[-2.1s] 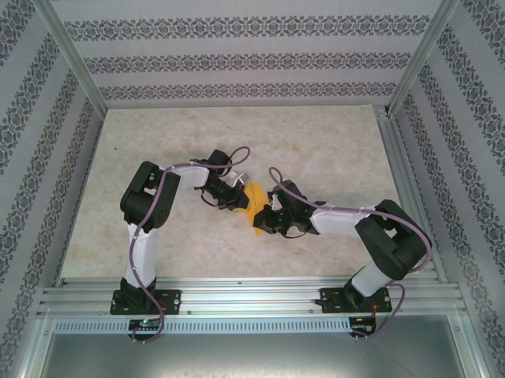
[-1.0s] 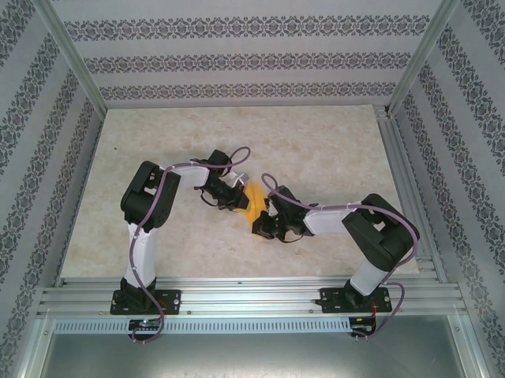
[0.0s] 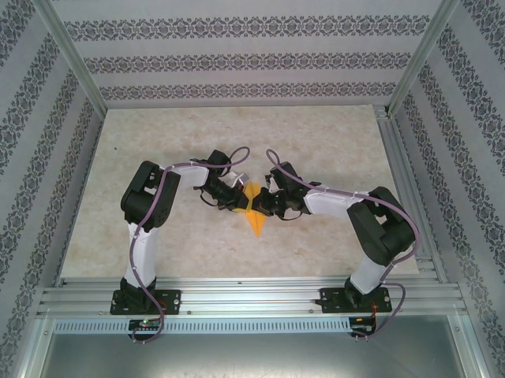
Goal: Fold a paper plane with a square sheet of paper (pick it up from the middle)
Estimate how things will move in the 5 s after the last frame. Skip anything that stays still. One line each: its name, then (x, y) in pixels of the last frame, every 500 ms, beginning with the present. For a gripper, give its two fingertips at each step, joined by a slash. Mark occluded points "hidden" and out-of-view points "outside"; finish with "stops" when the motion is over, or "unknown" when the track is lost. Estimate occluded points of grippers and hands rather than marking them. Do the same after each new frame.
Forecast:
robot's left gripper: (248, 211)/(249, 211) (248, 211)/(249, 210) (245, 207)/(249, 206) (242, 186)/(243, 185) (252, 198)/(253, 198) (253, 199)/(253, 199) (252, 197)/(253, 197) (253, 189)/(253, 189) (250, 173)/(250, 172) (250, 164)/(250, 163) (256, 187)/(256, 187)

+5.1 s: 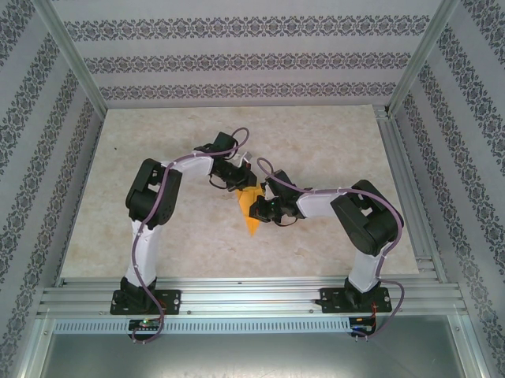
robot's left gripper: (257, 188)/(257, 188) (258, 190)/(258, 190) (257, 191)/(258, 190) (257, 191)/(258, 191) (257, 191)/(258, 191) (257, 191)/(258, 191) (257, 191)/(258, 191) (254, 186)/(259, 184) (239, 193)/(239, 193) (249, 212)/(249, 211) (243, 221)/(244, 220)
robot's right gripper: (250, 218)/(250, 218) (250, 218)/(250, 218) (248, 219)/(248, 219) (247, 228)/(247, 228) (247, 236)/(247, 236) (258, 220)/(258, 220) (250, 213)/(250, 213) stops

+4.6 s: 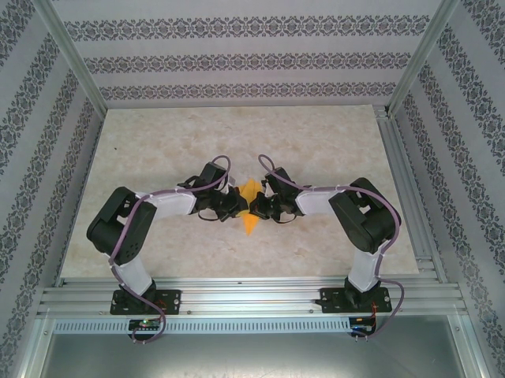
robot's left gripper: (249, 212)/(249, 211) (244, 219)/(245, 219) (248, 225)/(249, 225) stops
robot's right gripper: (249, 214)/(249, 214) (248, 214)/(248, 214) (248, 213)/(248, 213) (248, 213)/(248, 213) (250, 201)/(250, 201) (250, 191)/(250, 191) (250, 196)/(250, 196) (247, 208)/(247, 208) (247, 205)/(247, 205) (246, 195)/(246, 195) (246, 185)/(246, 185)

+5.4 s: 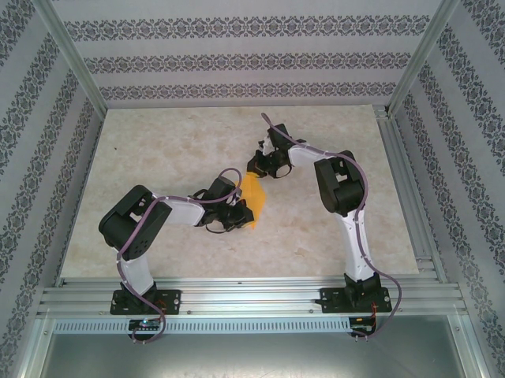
robot's left gripper: (252, 225)/(252, 225) (250, 222)/(251, 222) (241, 197)/(243, 196) (242, 204)/(242, 203) (242, 204)/(242, 204) (240, 206)/(241, 206) (240, 208)/(241, 207) (240, 208)/(241, 208) (240, 208)/(241, 208) (241, 208)/(241, 208) (243, 195)/(248, 191)
robot's right gripper: (247, 173)/(248, 173) (264, 166)/(268, 168) (262, 200)/(267, 203) (263, 200)/(269, 203) (258, 199)/(263, 201) (263, 199)/(268, 202) (261, 194)/(267, 197) (259, 195)/(265, 198) (255, 199)/(261, 202) (252, 202)/(254, 203) (262, 192)/(262, 192)

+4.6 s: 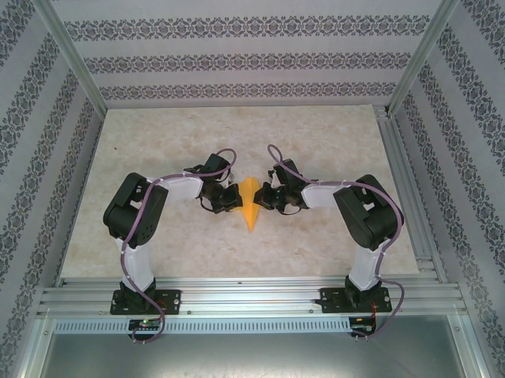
folded orange paper: (250, 201) (263, 192) (258, 203) (253, 215) stops
robot's left gripper: (241, 208)/(241, 208) (242, 191)/(247, 187) (214, 205)/(217, 202) (217, 203)/(221, 199) (226, 200)/(233, 192) (229, 204)/(236, 194) (234, 201)/(241, 190) (241, 201)/(247, 191) (243, 200)/(246, 196) stops
robot's right gripper: (253, 202)/(254, 203) (266, 189)/(266, 189) (258, 208)/(258, 208) (248, 219)/(253, 217) (250, 223)/(250, 223) (252, 221)/(252, 221) (251, 218)/(252, 218) (252, 217)/(252, 217) (252, 218)/(253, 218) (253, 221)/(258, 219) (257, 227)/(258, 227)

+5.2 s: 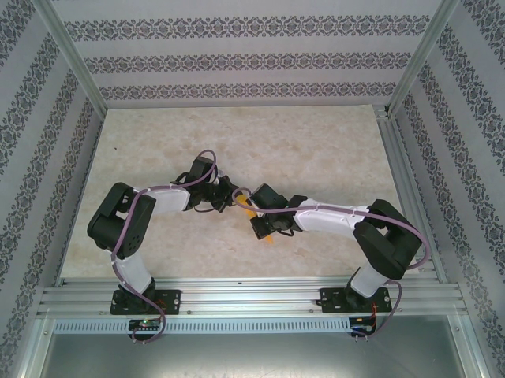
folded orange paper: (255, 214) (251, 211) (250, 212) (251, 211) (251, 211) (249, 210) (249, 208) (251, 205) stops
robot's left gripper: (243, 197)/(244, 197) (238, 199)/(247, 187) (241, 202)/(245, 194) (243, 198)/(244, 197) (243, 198)/(244, 197) (238, 200)/(245, 191) (232, 193)/(238, 187) (240, 204)/(243, 202) (248, 201)/(251, 199) stops
robot's right gripper: (257, 227)/(257, 227) (251, 223)/(251, 223) (249, 223)/(249, 223) (250, 227)/(252, 226) (253, 227)/(254, 226) (248, 226)/(248, 226) (246, 224)/(246, 224) (248, 219)/(248, 219) (251, 220)/(251, 220) (253, 221)/(256, 221) (256, 223)/(257, 223)

